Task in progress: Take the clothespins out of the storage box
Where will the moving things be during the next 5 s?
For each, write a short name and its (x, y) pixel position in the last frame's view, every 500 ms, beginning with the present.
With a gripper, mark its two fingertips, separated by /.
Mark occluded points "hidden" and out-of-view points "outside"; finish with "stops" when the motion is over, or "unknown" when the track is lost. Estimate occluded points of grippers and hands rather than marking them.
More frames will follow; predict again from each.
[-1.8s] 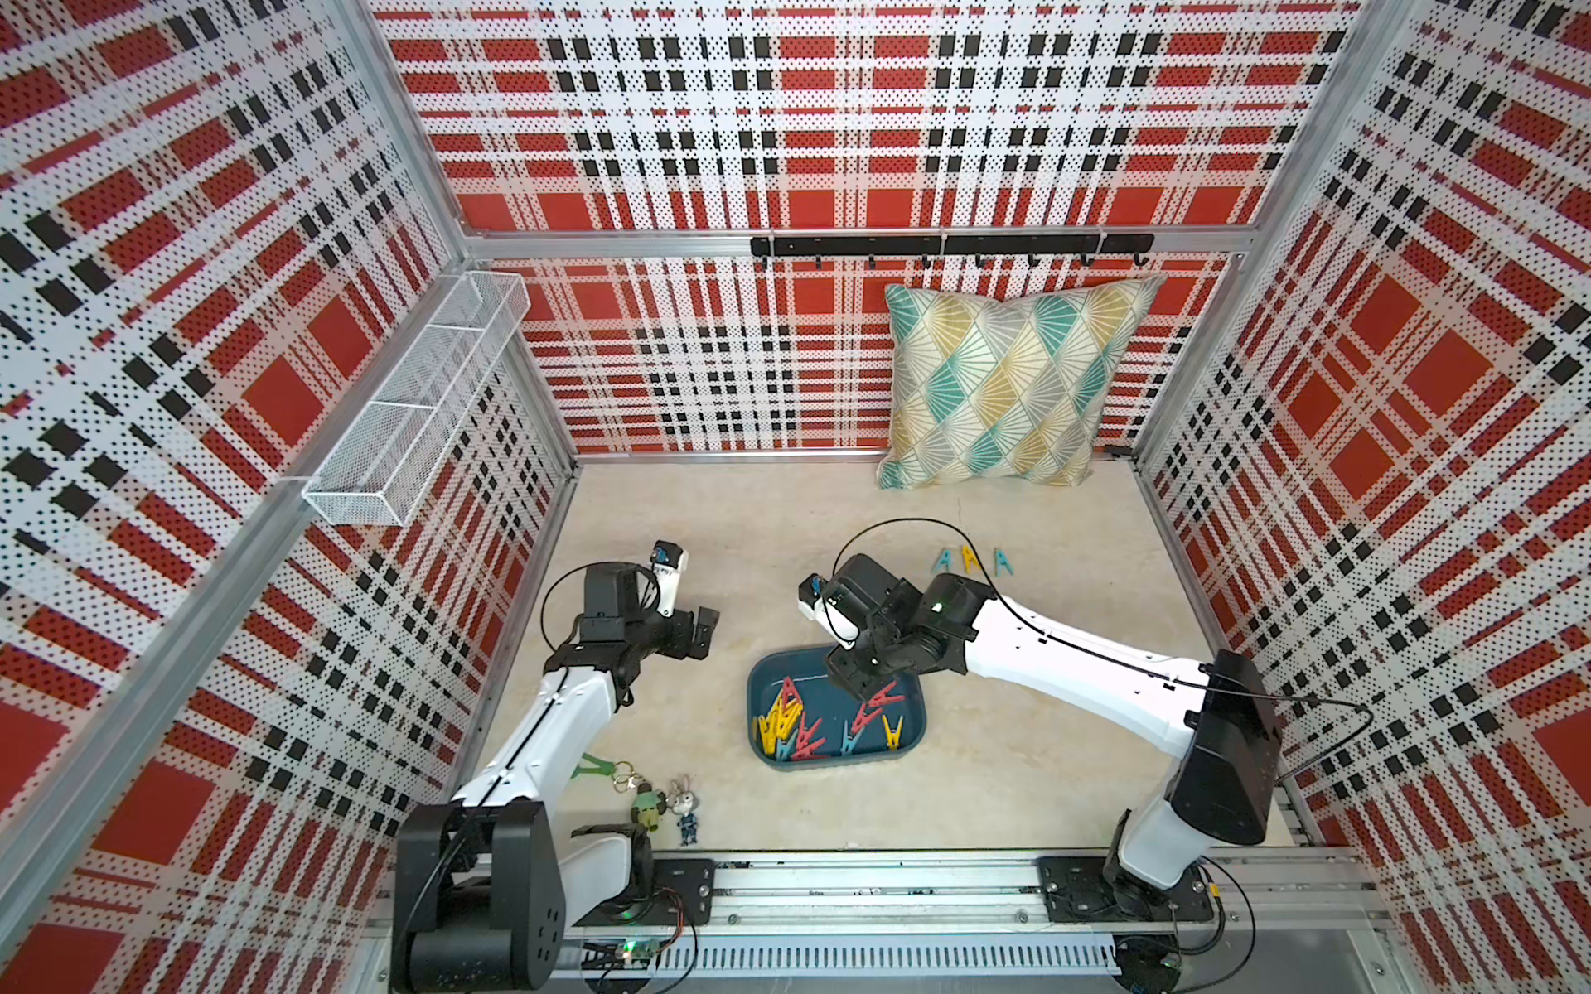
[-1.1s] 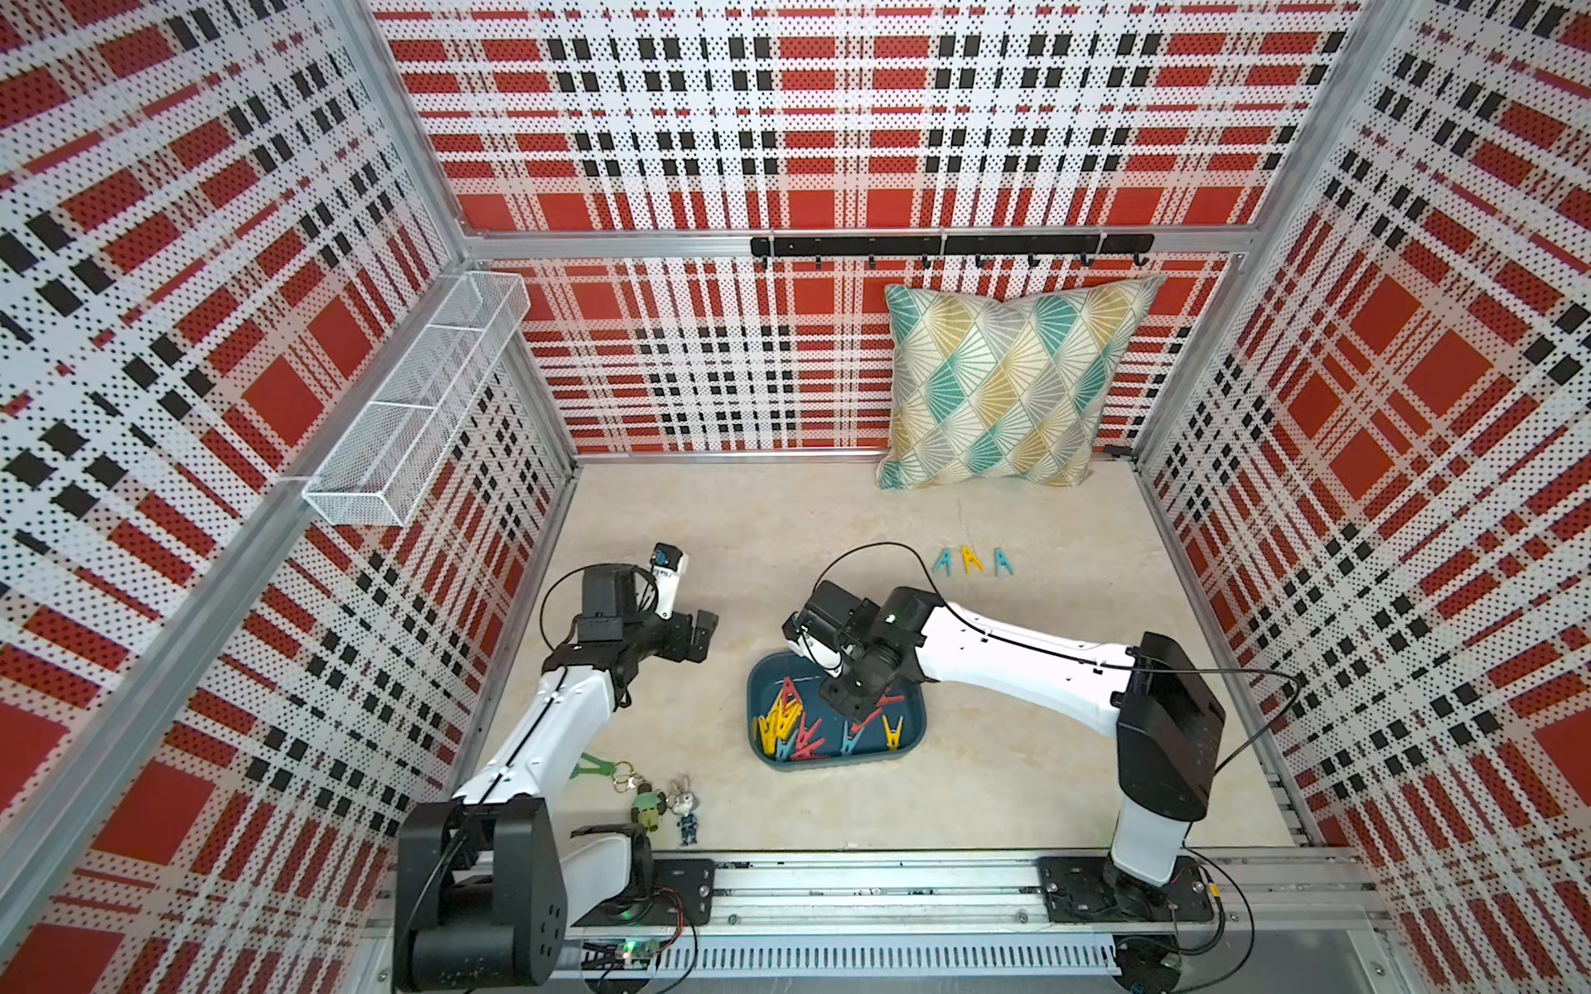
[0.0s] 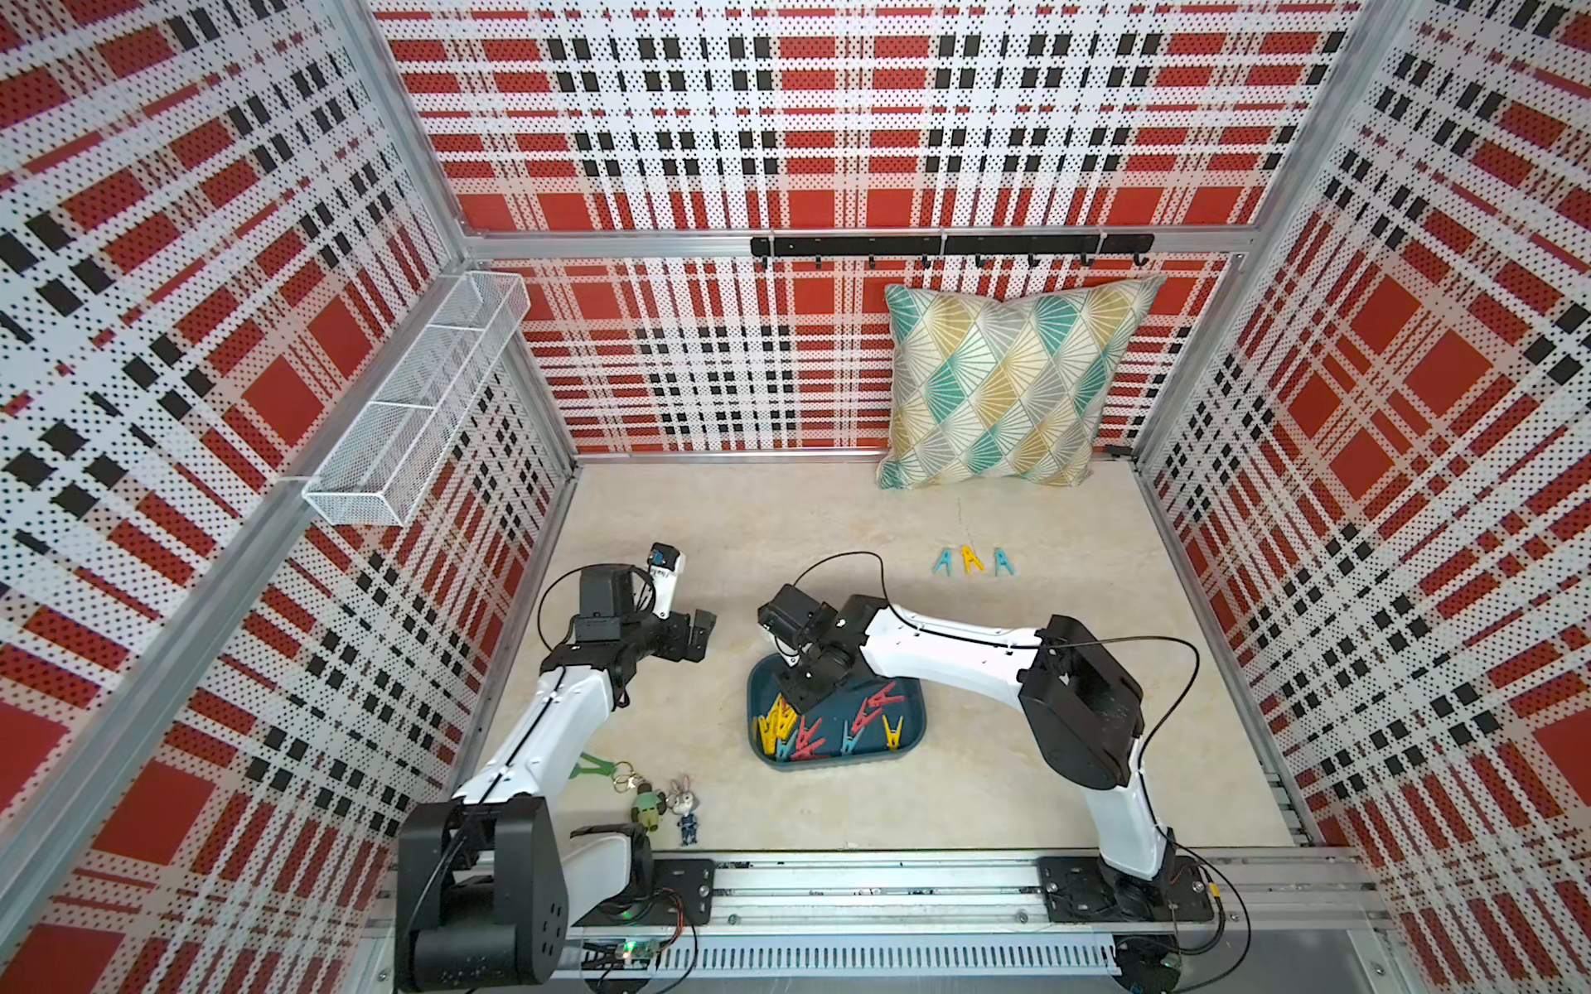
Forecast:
robot's right gripper: (786, 701)/(803, 689) (787, 699)/(801, 690) (793, 700)/(800, 696) (807, 696)/(811, 694) (829, 674)/(832, 672) (940, 612)/(943, 611) (1070, 584)/(1074, 584) (1067, 573)/(1071, 573) (1048, 573)/(1052, 573) (1038, 567)/(1044, 566) (1031, 569)/(1048, 566)

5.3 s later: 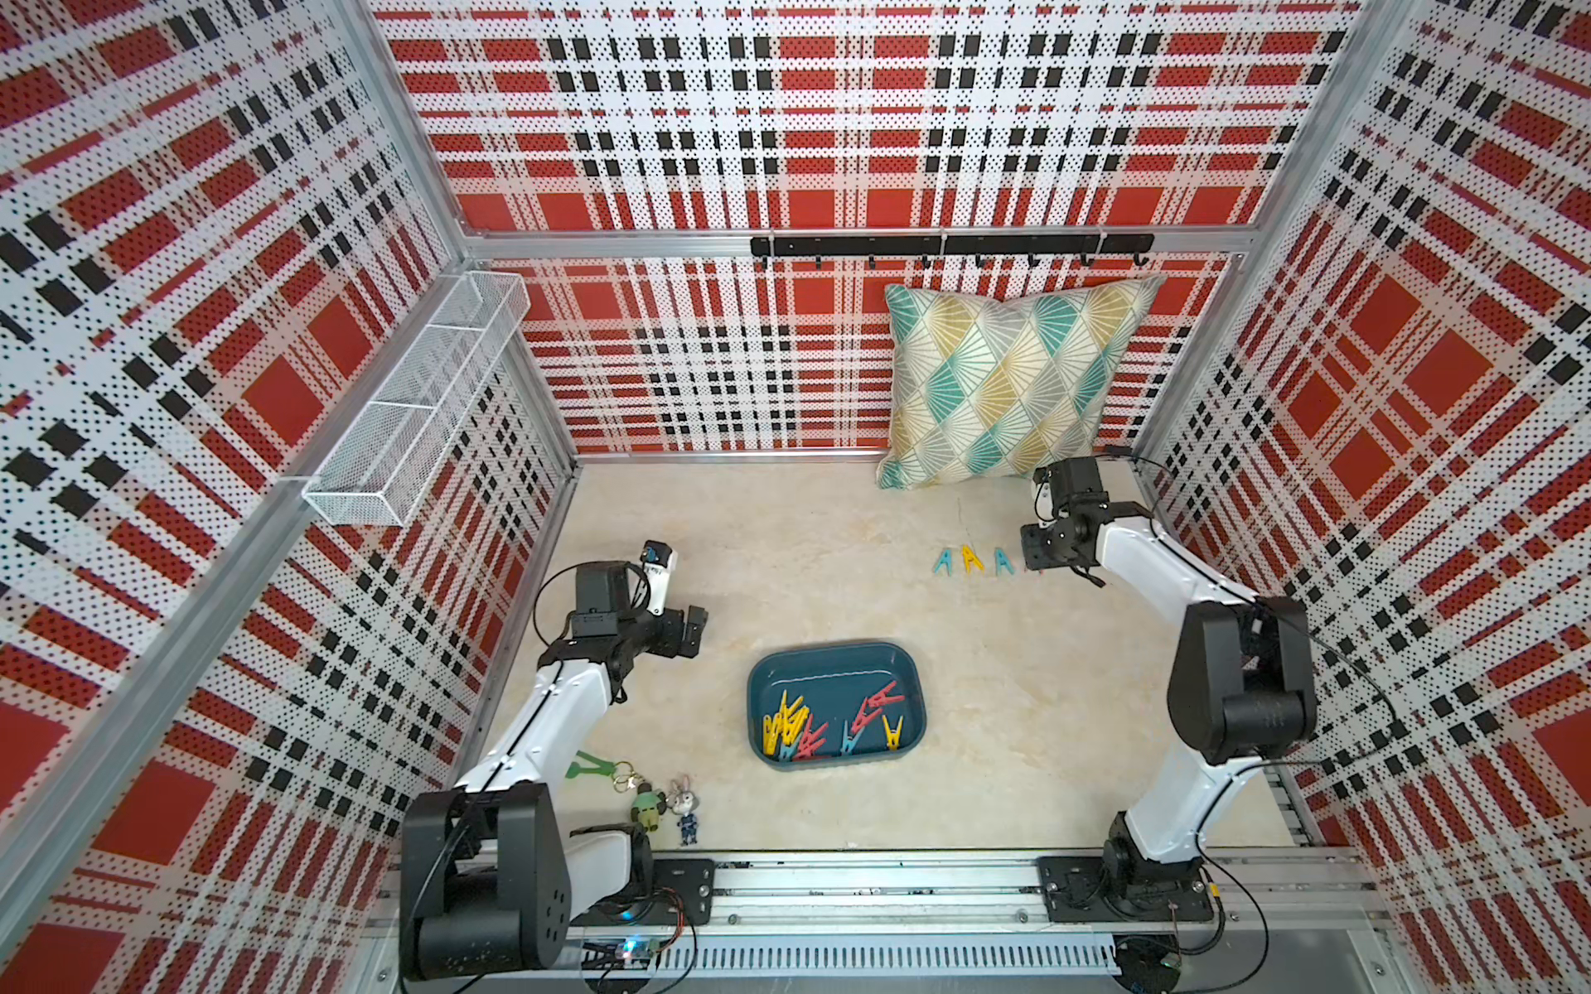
red clothespin: (885, 698) (885, 698) (885, 698) (885, 698) (885, 698) hidden hidden hidden hidden (838, 636) hidden
robot's right gripper: (1028, 552)/(1050, 549) (914, 587)/(935, 580) (845, 664)/(866, 650) (818, 710)/(838, 694) (861, 703)/(884, 687) (874, 703)/(899, 687) (871, 709)/(891, 695) (849, 696)/(857, 691) (850, 700)/(857, 697) (845, 676)/(848, 675) (896, 603)/(900, 603)

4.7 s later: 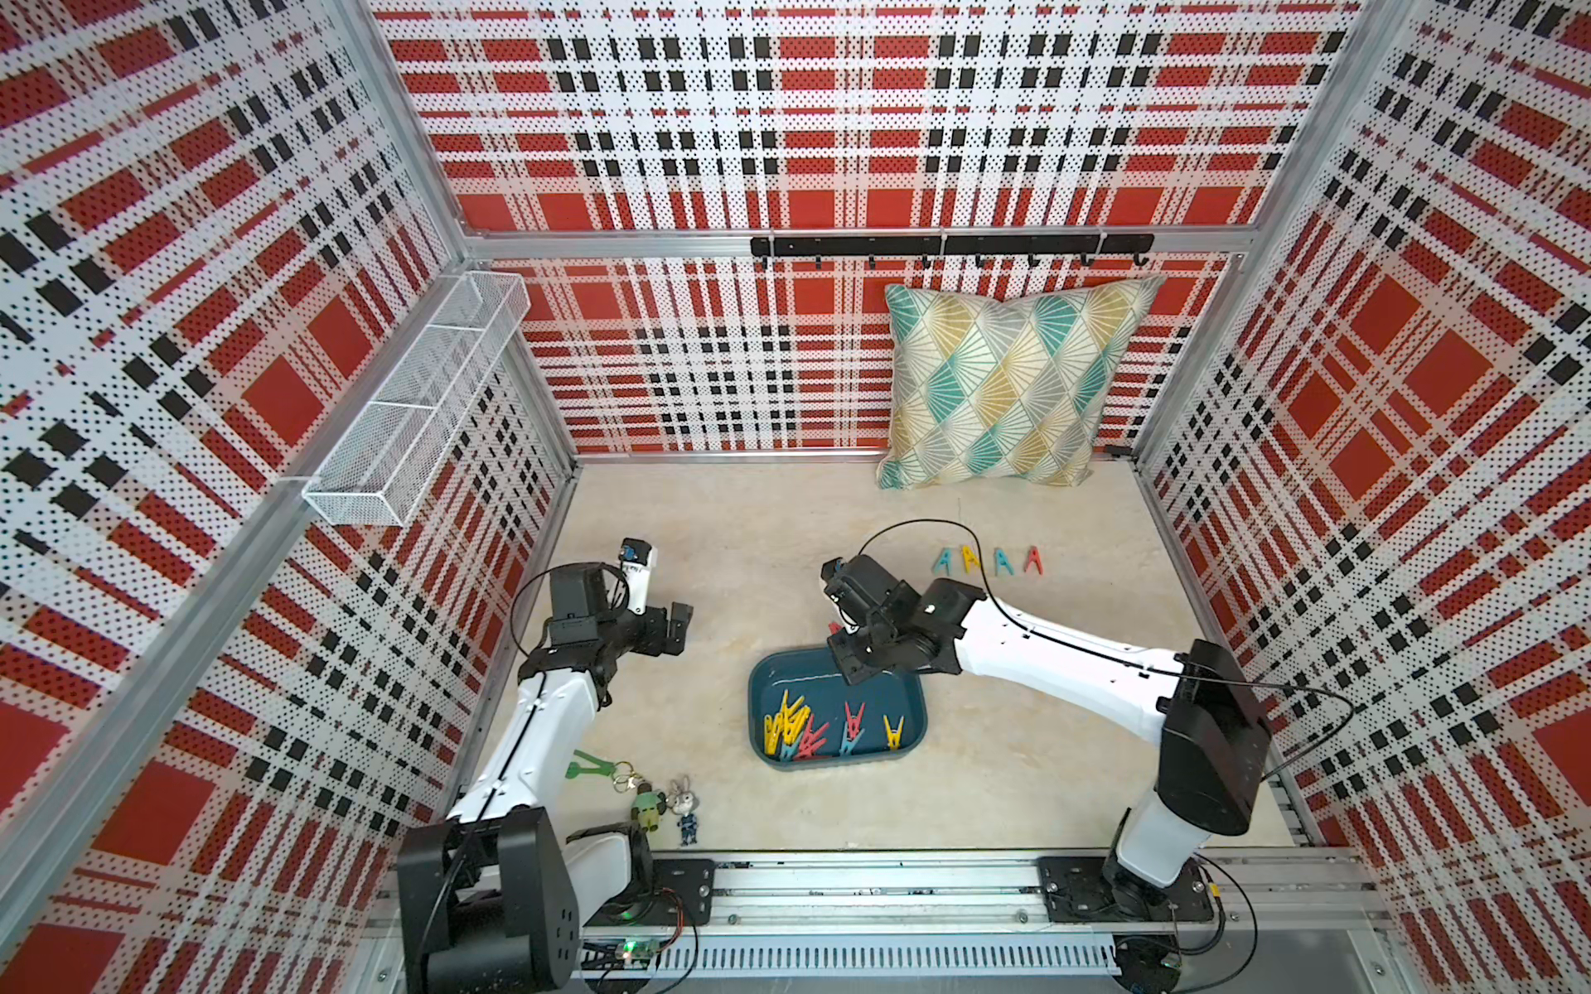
red clothespin: (838, 636) hidden hidden hidden hidden hidden (1069, 562) hidden (1069, 562) stops
robot's right gripper: (844, 653)/(848, 651) (960, 589)/(964, 589) (1054, 571)/(1057, 572) (1067, 568)/(1070, 569) (1066, 569)/(1071, 570) (1060, 568)/(1068, 570) (1059, 563)/(1071, 566) (1023, 541)/(1042, 544) (856, 666)/(874, 659) (837, 715)/(855, 707) (838, 714)/(853, 707)

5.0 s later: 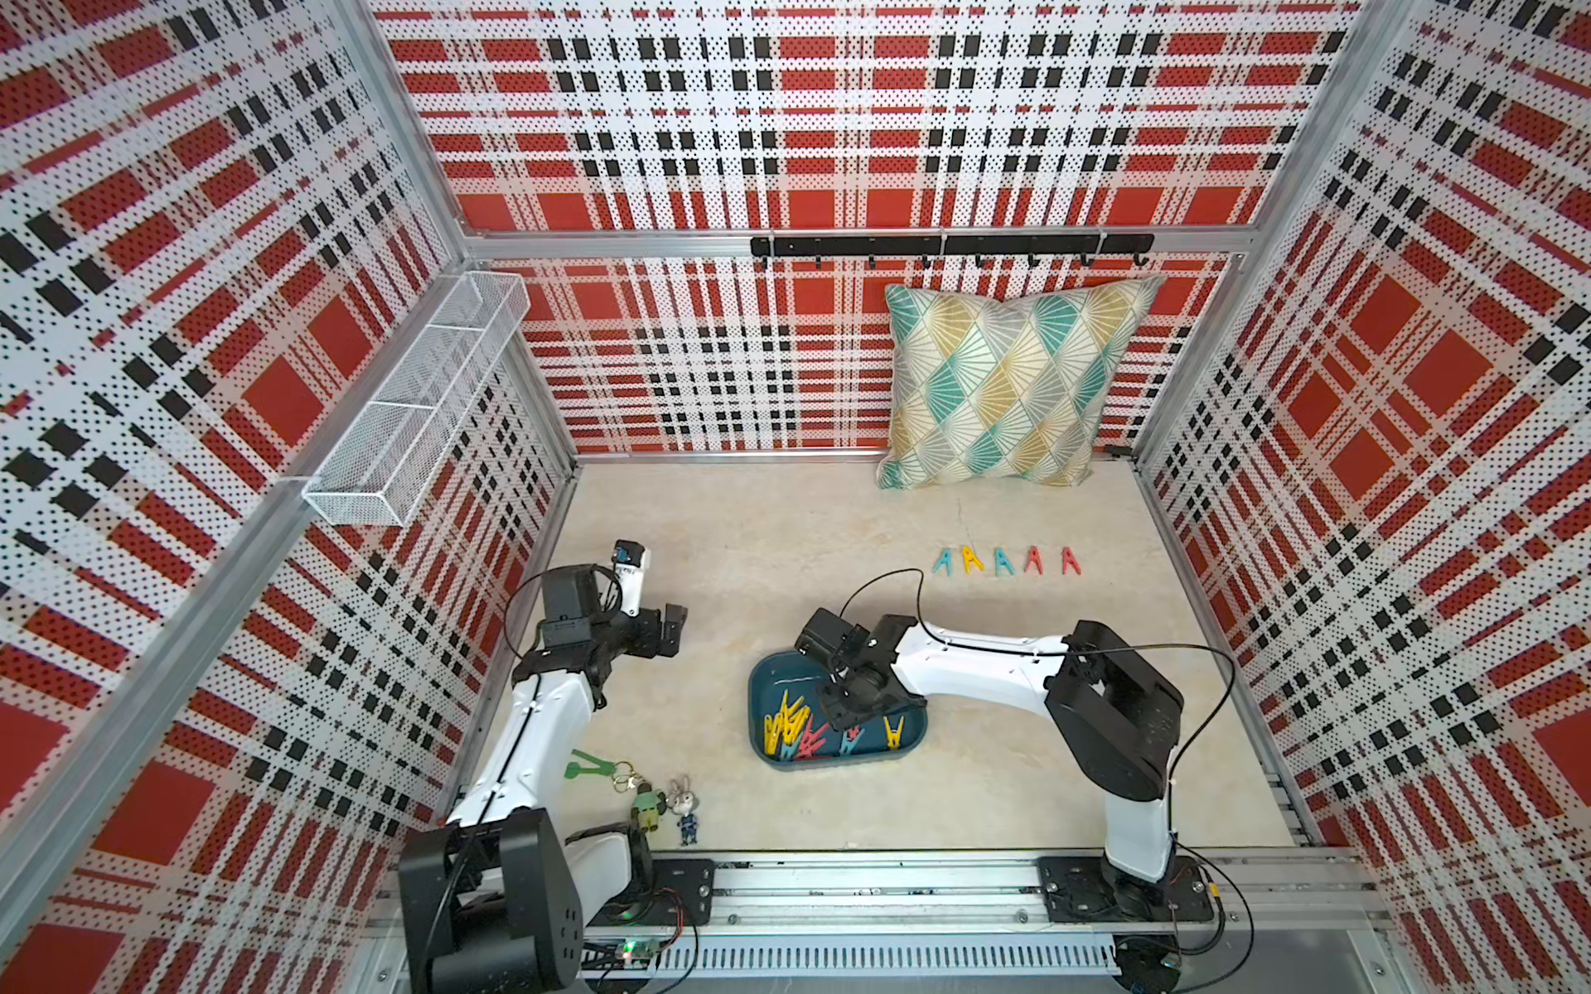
red clothespin: (853, 721) (848, 713) hidden hidden (967, 621) (948, 613) stops
robot's right gripper: (838, 714)/(853, 707) (836, 702)/(839, 701) (832, 668)/(835, 666) (890, 611)/(894, 610) (958, 605)/(961, 605) (938, 604)/(941, 604) (936, 596)/(939, 596) (934, 600)/(945, 600) (929, 586)/(957, 585) (919, 541)/(951, 540) (846, 681)/(873, 663)

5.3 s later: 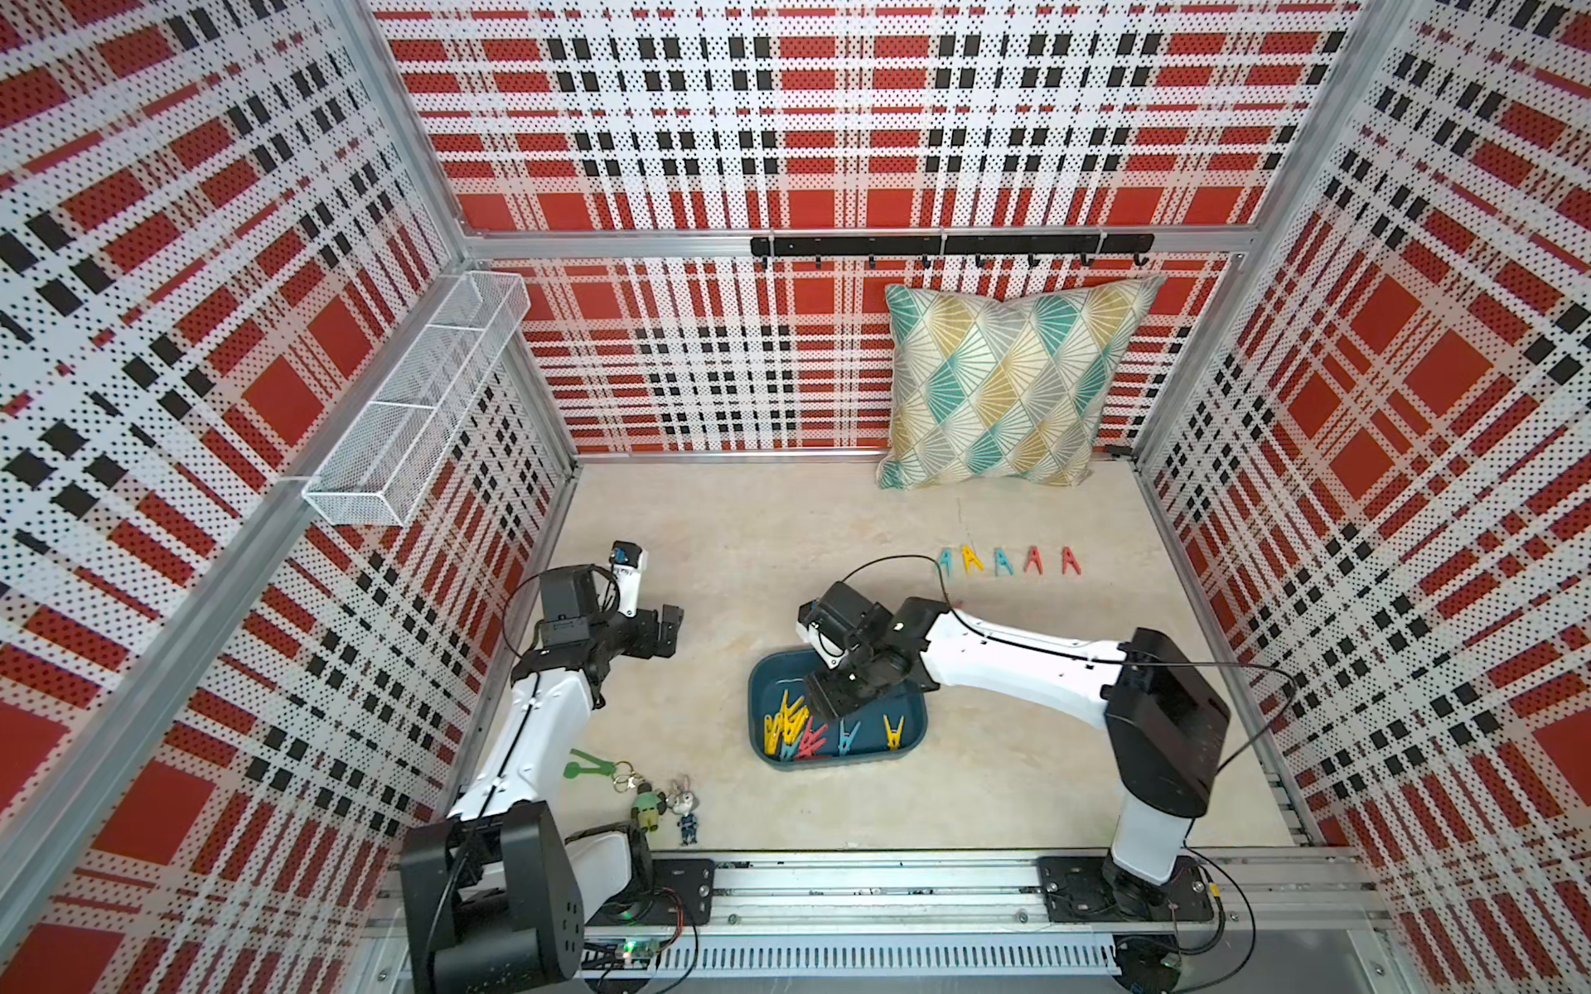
yellow clothespin: (793, 723) (793, 723) (798, 713) (801, 710) (803, 708) (803, 708) (806, 709) (811, 709) (824, 695) (879, 668) (934, 640)
robot's right gripper: (810, 712)/(838, 696) (788, 727)/(819, 712) (797, 713)/(829, 699) (807, 699)/(837, 685) (796, 687)/(813, 683) (799, 686)/(817, 684) (803, 691)/(821, 689) (811, 690)/(815, 690) (811, 673)/(815, 673) (822, 658)/(825, 658) (894, 605)/(897, 605)

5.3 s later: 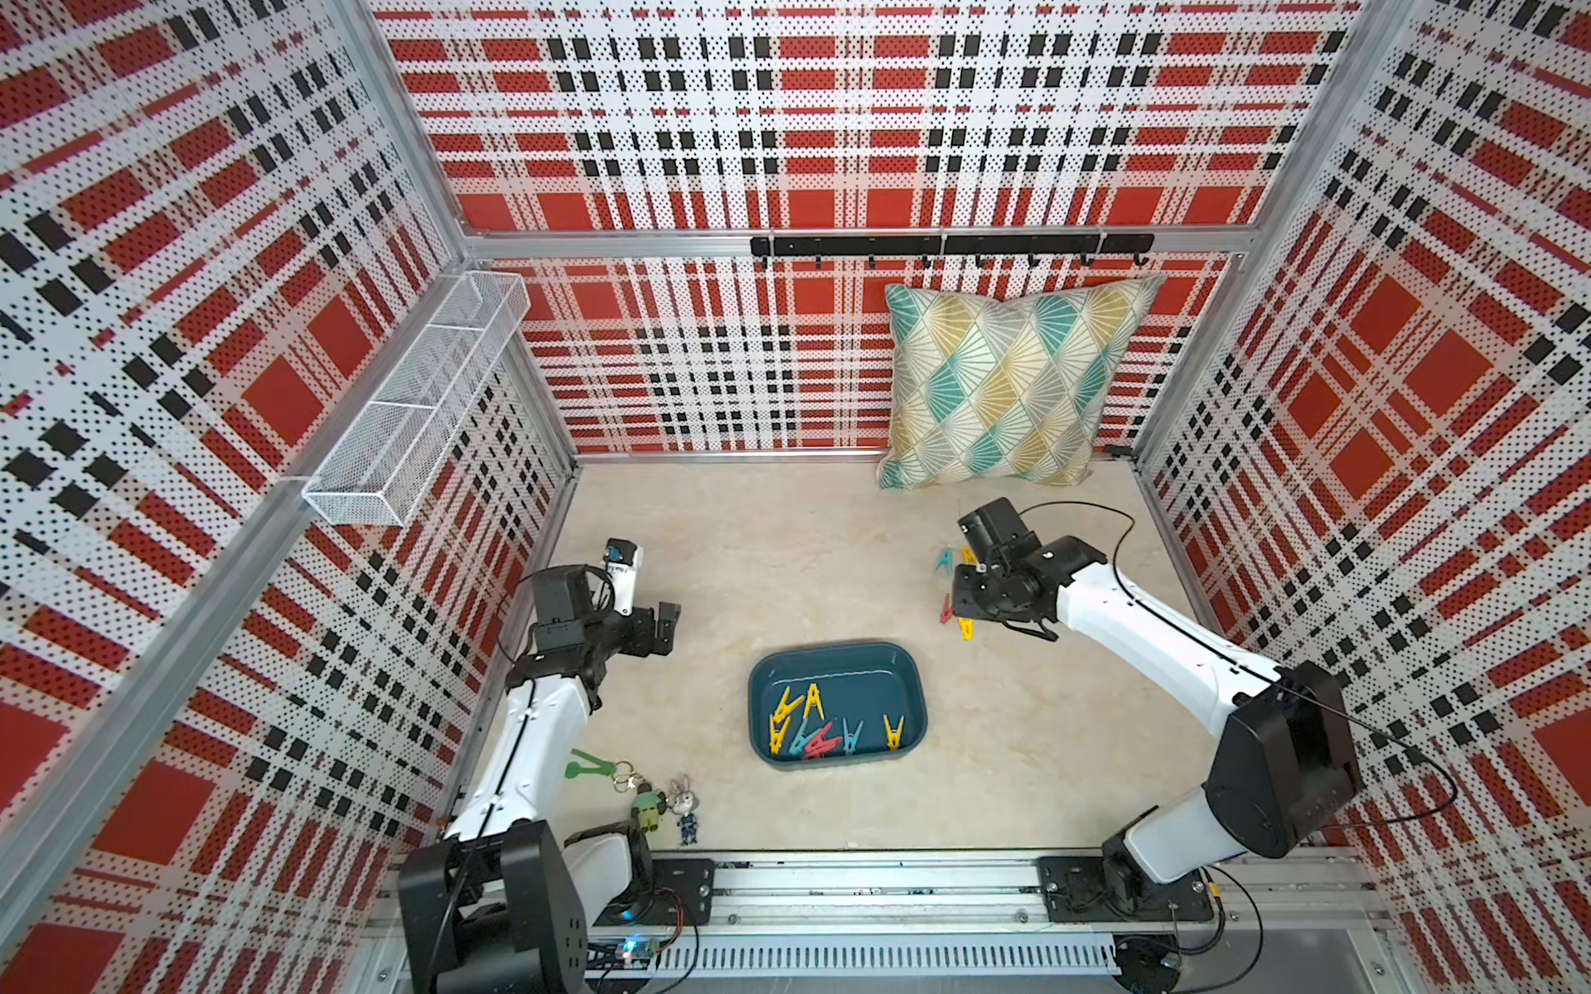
robot's left gripper: (617, 601)/(677, 610) (616, 601)/(676, 610) (611, 601)/(671, 609) (609, 600)/(670, 608) (608, 600)/(669, 608) (607, 600)/(668, 607) (607, 599)/(668, 607) (613, 600)/(673, 608) (636, 607)/(691, 619) stops
robot's right gripper: (969, 600)/(973, 601) (1015, 609)/(1018, 609) (994, 596)/(997, 597) (982, 585)/(985, 586) (981, 591)/(987, 592) (978, 592)/(994, 595) (964, 553)/(985, 557) (855, 657)/(875, 650) (811, 713)/(829, 702) stops

